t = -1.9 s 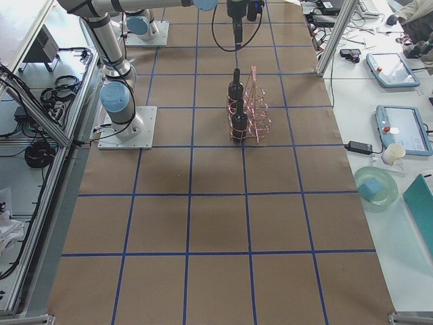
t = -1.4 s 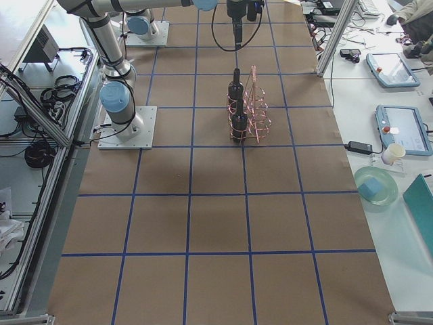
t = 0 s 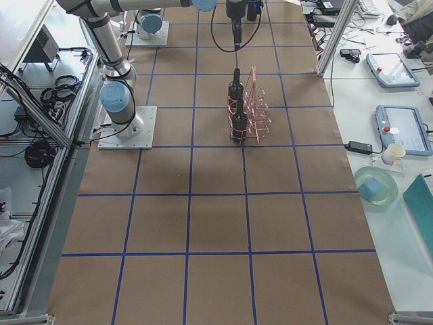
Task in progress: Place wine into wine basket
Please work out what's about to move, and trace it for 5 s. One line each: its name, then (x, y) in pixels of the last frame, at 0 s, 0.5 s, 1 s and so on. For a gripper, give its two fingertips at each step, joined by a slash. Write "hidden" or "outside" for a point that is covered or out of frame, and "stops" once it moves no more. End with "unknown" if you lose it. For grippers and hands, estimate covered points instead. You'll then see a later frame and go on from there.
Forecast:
dark wine bottle: (252, 5) (252, 5) (252, 5) (252, 5) (252, 4) (247, 10) (239, 23) (230, 35) (220, 46) (216, 50) (213, 53)
robot's left gripper: outside outside outside outside outside outside outside (235, 10)/(236, 13) (218, 29)/(219, 32) (212, 34)/(214, 38) (213, 33)/(215, 37)

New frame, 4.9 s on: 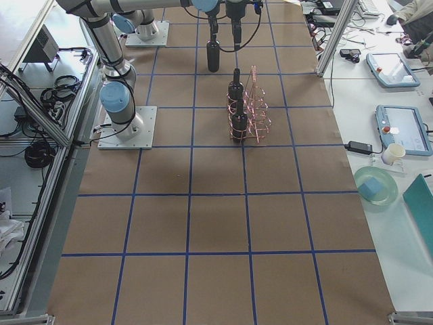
robot's left gripper: (213, 33)/(215, 37) (216, 24)/(220, 35) (228, 2)/(231, 12) outside outside outside stops
robot's right gripper: (235, 37)/(236, 51) (235, 37)/(236, 51) (231, 31)/(231, 45) (223, 22)/(221, 34) (217, 18)/(215, 30) (217, 20)/(215, 31) (216, 23)/(214, 34) (214, 27)/(213, 37) (214, 29)/(213, 38) (211, 32)/(210, 38) (210, 33)/(210, 37)

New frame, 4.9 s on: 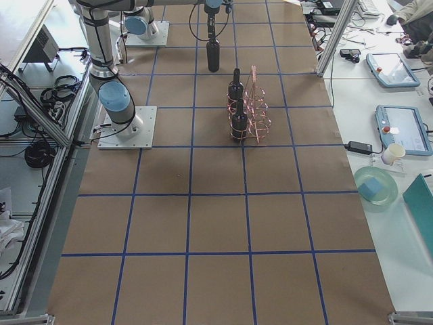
dark wine bottle: (213, 53) (213, 51) (214, 50) (214, 57) (214, 63) (217, 69) (227, 74) (237, 79) (240, 84) (242, 88) (242, 88)
robot's right gripper: (210, 33)/(210, 37) (210, 32)/(210, 36) (210, 31)/(210, 34) (211, 30)/(211, 33) (210, 38)/(211, 42) (212, 50)/(214, 54) (221, 57)/(223, 62) (232, 61)/(235, 66) (236, 69)/(240, 73) (239, 72)/(242, 77) (238, 72)/(241, 77)

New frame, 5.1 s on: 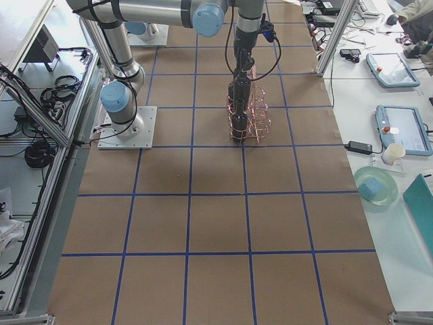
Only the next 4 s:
dark wine bottle: (242, 89) (241, 90) (241, 92) (240, 95) (239, 100) (238, 105) stops
robot's right gripper: (238, 72)/(240, 77) (237, 74)/(239, 79) (238, 75)/(240, 80) (240, 82)/(242, 88) (241, 87)/(244, 92) (241, 86)/(244, 94) (238, 67)/(243, 82) (213, 34)/(214, 49) (207, 23)/(207, 36)

